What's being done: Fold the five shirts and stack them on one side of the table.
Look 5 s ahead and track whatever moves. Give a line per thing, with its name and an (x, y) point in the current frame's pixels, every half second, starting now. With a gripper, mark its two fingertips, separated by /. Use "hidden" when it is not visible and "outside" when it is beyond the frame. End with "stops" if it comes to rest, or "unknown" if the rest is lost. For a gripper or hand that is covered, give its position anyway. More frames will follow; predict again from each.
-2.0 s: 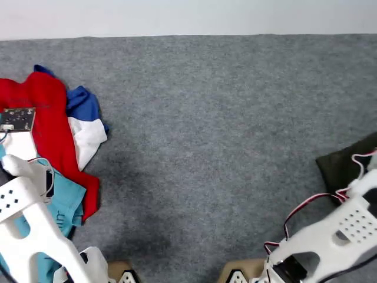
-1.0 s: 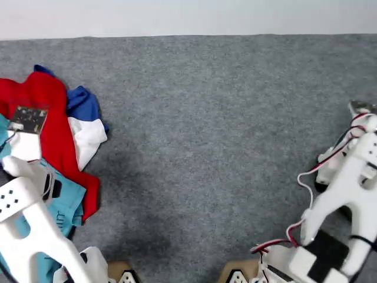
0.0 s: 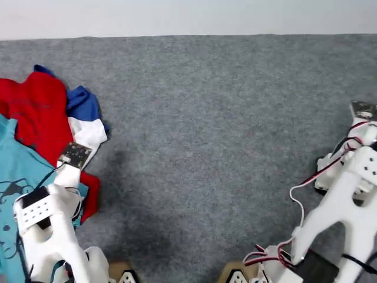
teal printed T-shirt: (31, 208) (27, 199) (78, 179) (132, 184) (140, 188) (139, 186) (137, 185) (135, 178) (133, 168) (132, 171) (132, 174)
left gripper: (70, 199)/(74, 200) (57, 149)/(61, 150) (129, 109)/(134, 112) (191, 110)/(201, 117) (177, 106)/(193, 117) (154, 110)/(166, 118) (131, 114)/(139, 119) (113, 106)/(119, 108) (106, 87)/(110, 89) (103, 97)/(108, 98) (101, 106)/(106, 108)
right gripper: (342, 165)/(349, 165) (343, 163)/(350, 163) (343, 163)/(350, 163) (338, 168)/(345, 169) (330, 175)/(337, 176) (329, 176)/(336, 177) (329, 176)/(336, 177) (319, 172)/(326, 173) (293, 160)/(302, 160) (263, 146)/(273, 145) (233, 132)/(245, 130)

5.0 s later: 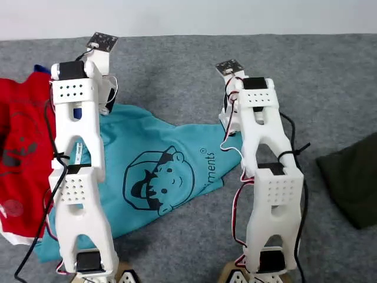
right gripper: (231, 131)/(243, 129) (230, 142)/(241, 140) (226, 141)/(237, 140) (226, 137)/(237, 135) (227, 137)/(236, 135) (227, 140)/(234, 138) (228, 142)/(233, 141) (230, 138)/(234, 137) (232, 130)/(236, 129) (233, 124)/(237, 122) (229, 121)/(233, 120)

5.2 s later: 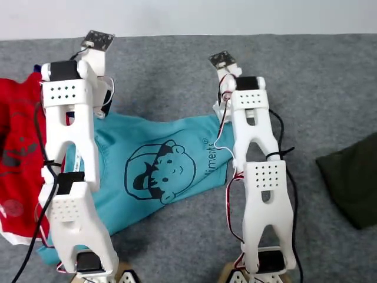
teal printed T-shirt: (133, 170) (133, 166) (139, 151) (168, 104) (189, 68) (193, 53) (202, 59) (202, 49) (202, 55) (203, 66) (202, 92)
left gripper: (96, 112)/(101, 114) (99, 105)/(104, 107) (102, 82)/(107, 84) (107, 27)/(113, 28) (100, 0)/(108, 0) (90, 0)/(99, 0) (95, 0)/(104, 0) (93, 0)/(102, 0) (82, 0)/(94, 0) (71, 0)/(85, 0) (53, 15)/(70, 14)
right gripper: (227, 120)/(232, 119) (226, 108)/(231, 107) (239, 86)/(244, 85) (293, 44)/(299, 42) (322, 21)/(330, 20) (332, 0)/(340, 0) (340, 0)/(350, 0) (342, 0)/(351, 0) (349, 0)/(360, 0) (358, 0)/(371, 0) (367, 19)/(376, 20)

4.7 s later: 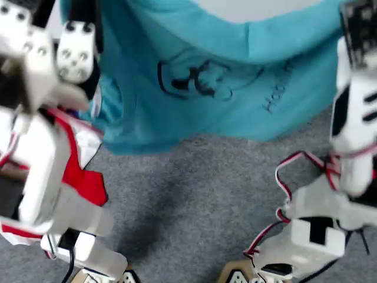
teal printed T-shirt: (203, 71) (201, 106) (197, 134) (191, 149) (188, 160) (197, 150) (201, 138) (198, 127) (191, 122) (188, 127) (185, 149)
left gripper: (66, 0)/(81, 0) (44, 24)/(63, 23) (25, 46)/(48, 43) (12, 63)/(37, 60) (16, 75)/(39, 72) (81, 66)/(94, 66) (115, 50)/(124, 52) (121, 35)/(129, 37) (122, 31)/(129, 33) (125, 48)/(132, 50) (134, 96)/(139, 98)
right gripper: (362, 0)/(375, 0) (371, 32)/(376, 34) (375, 63)/(376, 66) (372, 91)/(376, 95) (366, 108)/(373, 112) (341, 81)/(350, 82) (326, 61)/(335, 61) (313, 49)/(320, 48) (293, 45)/(299, 44) (281, 56)/(287, 55) (270, 95)/(275, 93)

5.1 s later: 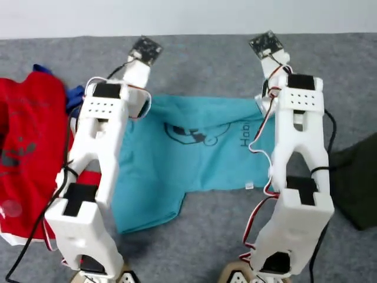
teal printed T-shirt: (185, 153) (184, 162) (184, 164) stops
left gripper: (135, 107)/(140, 109) (128, 143)/(133, 146) (119, 158)/(123, 161) (119, 157)/(125, 161) (118, 143)/(131, 151) (114, 140)/(127, 148) (109, 141)/(122, 148) (104, 142)/(116, 148) (103, 142)/(116, 148) (104, 142)/(117, 148) (108, 142)/(120, 148)
right gripper: (268, 104)/(273, 102) (270, 146)/(274, 143) (274, 165)/(278, 162) (272, 170)/(277, 166) (273, 164)/(281, 157) (274, 165)/(283, 158) (276, 167)/(284, 160) (278, 169)/(285, 163) (272, 172)/(279, 165) (263, 175)/(271, 168) (257, 187)/(264, 182)

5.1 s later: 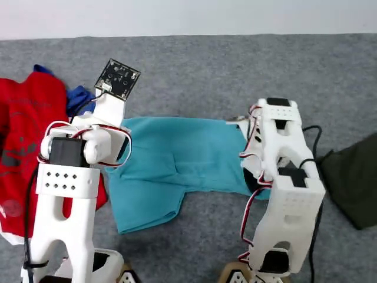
left gripper: (110, 143)/(122, 149) (110, 146)/(123, 152) (94, 144)/(107, 148) (78, 142)/(92, 144) (62, 140)/(77, 140) stops
right gripper: (257, 193)/(263, 188) (244, 185)/(254, 178) (250, 169)/(261, 165) (255, 154)/(269, 153) (261, 139)/(276, 140) (271, 133)/(286, 136) (271, 133)/(284, 136) (273, 129)/(277, 130) (277, 111)/(282, 112) (274, 118)/(280, 119) (260, 135)/(273, 136)

